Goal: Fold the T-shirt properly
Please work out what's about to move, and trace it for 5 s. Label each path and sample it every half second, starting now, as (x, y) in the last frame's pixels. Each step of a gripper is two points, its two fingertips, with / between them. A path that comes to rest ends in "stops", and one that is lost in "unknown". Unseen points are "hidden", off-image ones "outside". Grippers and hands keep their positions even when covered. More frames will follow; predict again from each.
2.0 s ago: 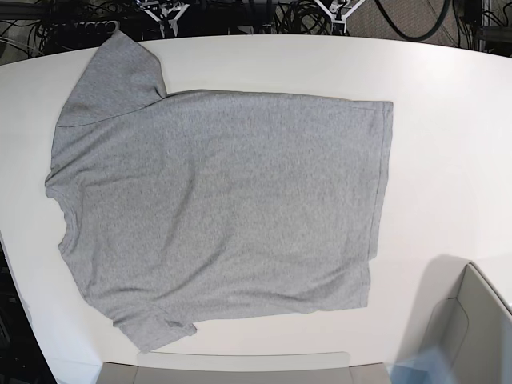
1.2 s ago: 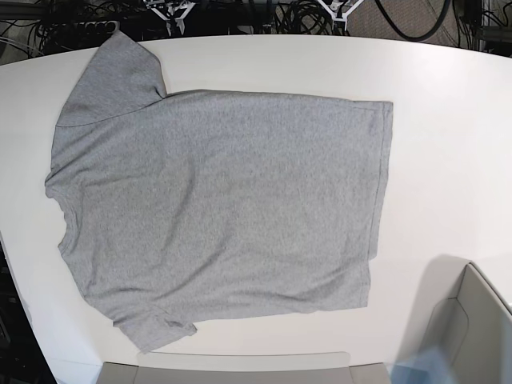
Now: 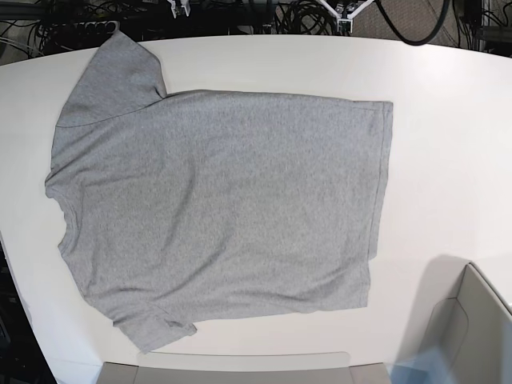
robot's left gripper: (338, 5)/(338, 5) (345, 5)/(345, 5) outside (395, 26)/(395, 26) (412, 76)/(411, 76) (373, 113)/(373, 112) (375, 124)/(374, 124) (375, 125)/(375, 125) (375, 128)/(375, 128) (374, 116)/(368, 115) (405, 127)/(390, 133)
robot's right gripper: outside outside outside (98, 4)/(97, 4) (61, 78)/(61, 78) (60, 115)/(60, 115) (83, 80)/(76, 78) (89, 67)/(84, 65) (80, 73)/(75, 70) (108, 80)/(103, 78) (104, 77)/(99, 75)

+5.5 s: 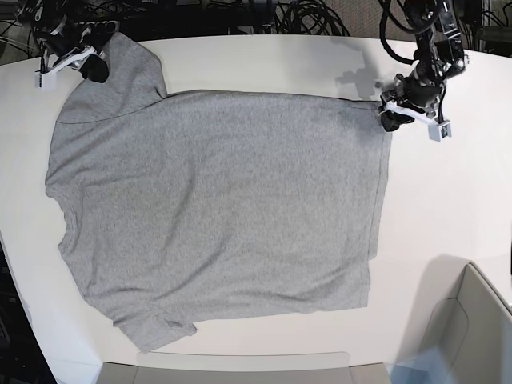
grey T-shirt: (208, 202) (213, 195) (218, 189) (223, 181) (226, 188) (227, 200) (229, 206) (229, 209) stops
robot's left gripper: (393, 111)/(378, 116) (367, 108)/(360, 109) (391, 94)/(389, 94) (404, 86)/(402, 86) (403, 124)/(401, 124) (402, 147)/(400, 148) (401, 174)/(399, 174) (400, 179)/(398, 180) (401, 179)/(398, 180) (409, 191)/(403, 192) (409, 165)/(403, 165)
robot's right gripper: (101, 78)/(96, 75) (109, 79)/(107, 79) (93, 68)/(92, 68) (74, 72)/(73, 72) (67, 105)/(66, 105) (89, 151)/(88, 151) (105, 165)/(104, 166) (100, 192)/(99, 192) (111, 216)/(106, 217) (81, 223)/(69, 224) (70, 149)/(59, 148)

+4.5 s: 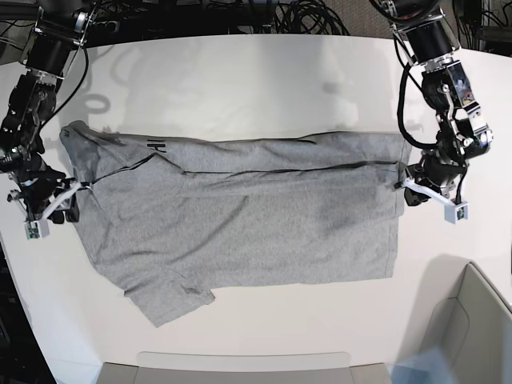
grey T-shirt: (229, 212) (229, 212) (229, 212) (229, 212) (231, 208) (245, 188) (258, 169) (271, 149) (262, 138) stops
robot's left gripper: (409, 191)/(403, 192) (409, 165)/(403, 165) (410, 164)/(397, 166) (412, 143)/(400, 147) (382, 146)/(379, 146) (408, 122)/(406, 123) (430, 94)/(428, 95) (446, 77)/(444, 78) (455, 79)/(446, 81) (457, 85)/(448, 87) (463, 134)/(454, 136)
robot's right gripper: (81, 223)/(69, 224) (70, 149)/(59, 148) (71, 149)/(61, 147) (68, 146)/(58, 144) (74, 147)/(66, 147) (73, 134)/(71, 135) (94, 90)/(91, 90) (98, 77)/(96, 78) (83, 77)/(77, 79) (69, 85)/(63, 86) (74, 189)/(67, 191)

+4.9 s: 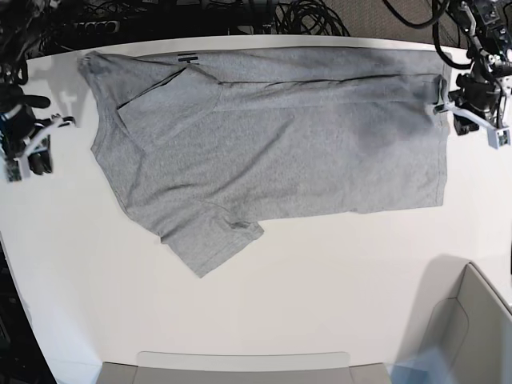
robot's left gripper: (462, 122)/(453, 123) (462, 147)/(453, 148) (455, 146)/(446, 148) (456, 152)/(446, 154) (456, 152)/(447, 154) (451, 160)/(443, 164) (439, 195)/(429, 199) (433, 191)/(422, 193) (428, 197)/(427, 197) (432, 199)/(431, 200) (434, 205)/(433, 206)
robot's right gripper: (45, 166)/(39, 168) (136, 224)/(130, 226) (129, 180)/(123, 182) (143, 224)/(137, 227) (147, 239)/(141, 240) (166, 235)/(160, 236) (171, 233)/(165, 234) (170, 232)/(165, 233) (167, 234)/(167, 235) (167, 272)/(167, 272) (171, 258)/(165, 260)

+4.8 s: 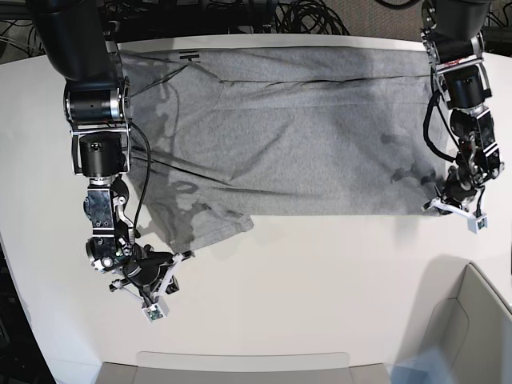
grey T-shirt: (265, 135) (265, 135) (266, 135) (266, 134) (266, 134) (267, 135) (267, 136) (267, 134) (265, 125) (261, 116) (259, 111)
robot's left gripper: (435, 208)/(434, 209) (433, 205)/(432, 205) (424, 205)/(423, 205) (424, 205)/(423, 205) (421, 205)/(420, 206) (422, 215)/(421, 216) (433, 206)/(432, 206) (440, 193)/(439, 193) (437, 173)/(436, 174) (432, 147)/(431, 147) (441, 128)/(439, 128)
robot's right gripper: (170, 288)/(170, 288) (161, 246)/(152, 247) (172, 235)/(164, 236) (202, 228)/(195, 230) (195, 240)/(194, 241) (200, 279)/(198, 280) (187, 261)/(185, 262) (176, 233)/(174, 234) (144, 210)/(142, 210) (131, 175)/(129, 175) (124, 145)/(123, 145)

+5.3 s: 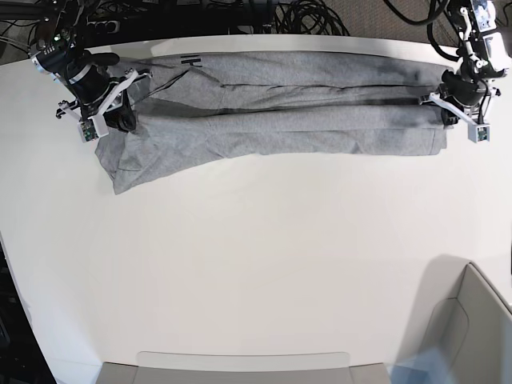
grey T-shirt: (259, 110) (259, 108) (259, 106) (259, 106) (259, 106) (266, 110) (274, 113) (282, 117) (275, 116) (257, 115) (247, 115)
robot's left gripper: (439, 118)/(438, 118) (443, 116)/(442, 116) (439, 104)/(438, 104) (449, 106)/(436, 105) (441, 97)/(429, 97) (434, 97)/(423, 97) (436, 117)/(434, 117) (465, 128)/(463, 128) (449, 129)/(447, 128) (372, 117)/(369, 115) (308, 112)/(306, 110)
robot's right gripper: (128, 129)/(126, 130) (129, 121)/(127, 122) (119, 107)/(118, 108) (121, 106)/(109, 110) (119, 107)/(106, 111) (119, 107)/(106, 111) (119, 107)/(106, 111) (123, 106)/(111, 110) (125, 110)/(113, 114) (129, 110)/(116, 114) (143, 108)/(130, 113)

